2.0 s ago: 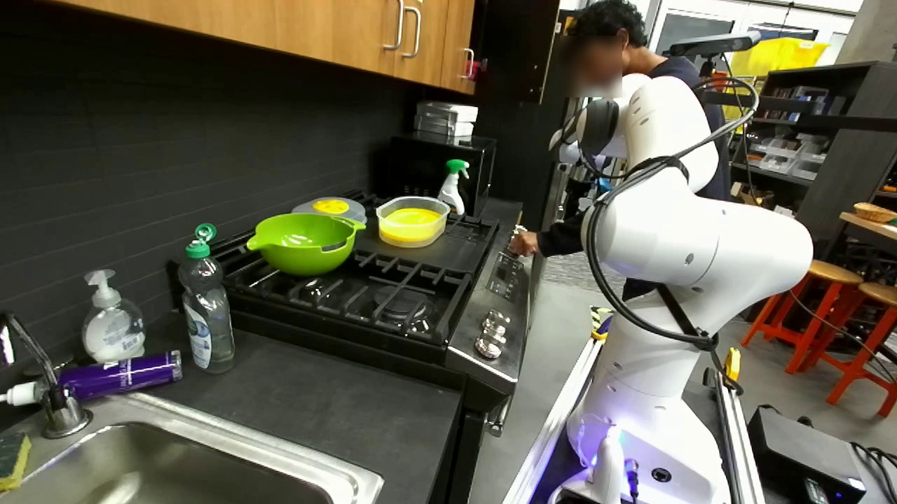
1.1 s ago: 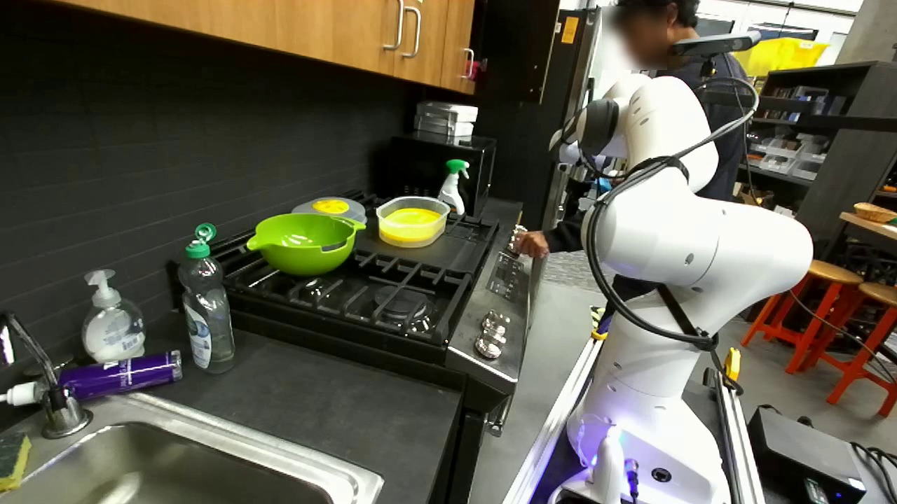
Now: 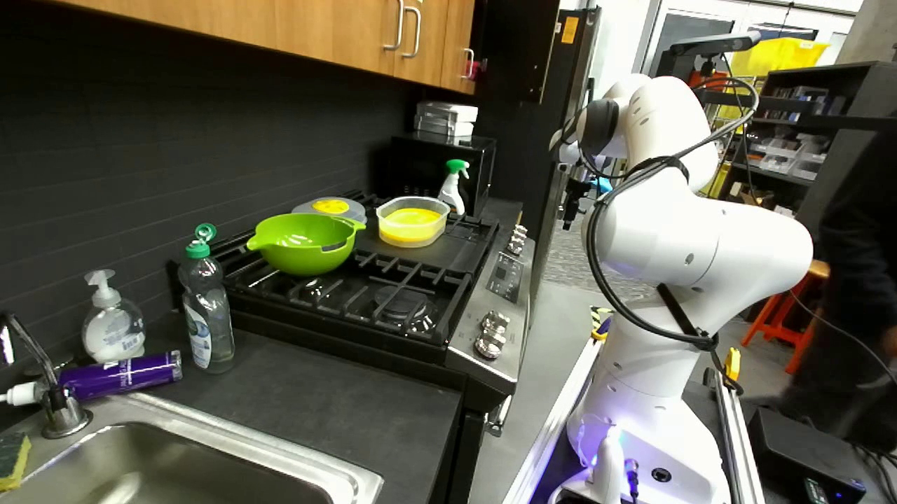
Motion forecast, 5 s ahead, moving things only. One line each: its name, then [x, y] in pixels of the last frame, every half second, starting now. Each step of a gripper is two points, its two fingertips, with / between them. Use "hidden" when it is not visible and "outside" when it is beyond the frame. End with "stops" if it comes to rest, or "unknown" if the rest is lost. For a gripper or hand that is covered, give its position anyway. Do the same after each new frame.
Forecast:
gripper: [566, 220]/[566, 228] [566, 220]/[566, 228] [566, 220]/[566, 228] [566, 220]/[566, 228] [566, 220]/[566, 228] [564, 222]/[564, 232] [574, 212]/[575, 223] [578, 212]/[582, 223] [571, 213]/[578, 221] [568, 204]/[579, 212] [535, 217]/[551, 225]

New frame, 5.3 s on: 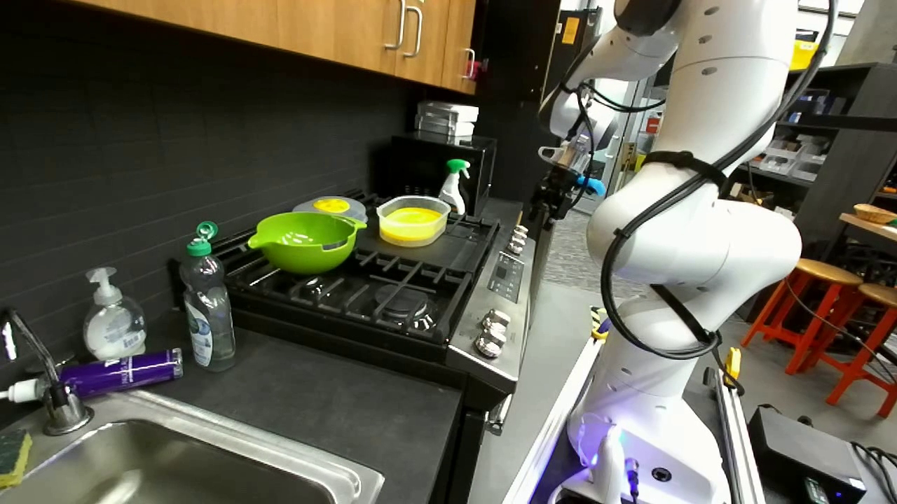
gripper: [530, 221]/[545, 230] [540, 219]/[549, 228] [520, 226]/[525, 233] [523, 222]/[523, 232] [530, 228]/[528, 239] [530, 233]/[528, 243] [531, 236]/[529, 246] [526, 237]/[526, 247] stops

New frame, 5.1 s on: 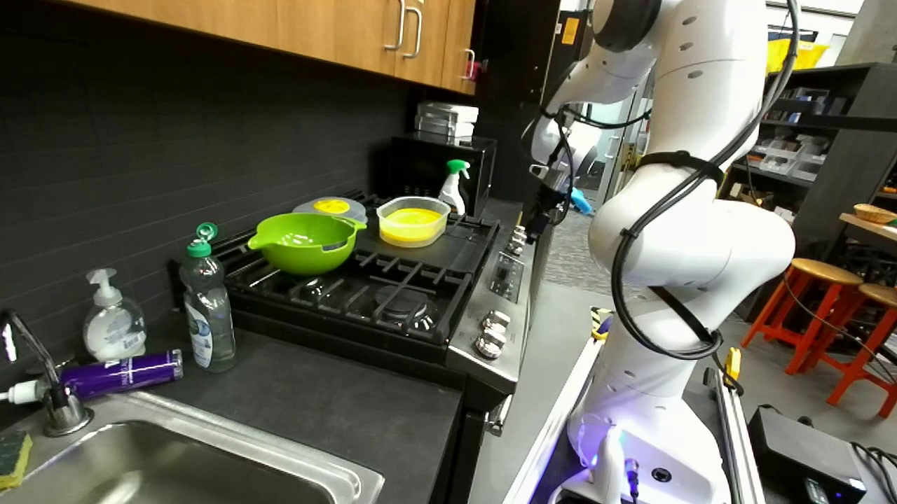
gripper: [526, 232]/[528, 243] [538, 213]/[540, 225] [525, 219]/[529, 230] [522, 225]/[526, 236] [517, 234]/[521, 244] [513, 233]/[517, 244] [513, 240]/[516, 247] stops

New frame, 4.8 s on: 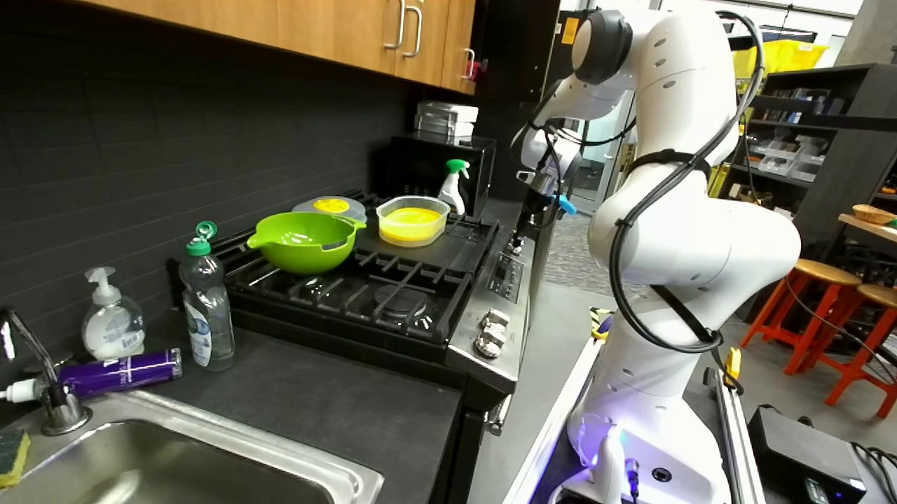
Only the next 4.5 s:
gripper: [514, 243]/[515, 245] [514, 244]/[515, 246] [514, 244]/[516, 247] [514, 244]/[518, 247] [515, 243]/[521, 246] [544, 256]/[551, 258] [543, 259]/[557, 262] [567, 248]/[590, 256] [602, 218]/[628, 228] [578, 210]/[605, 217]

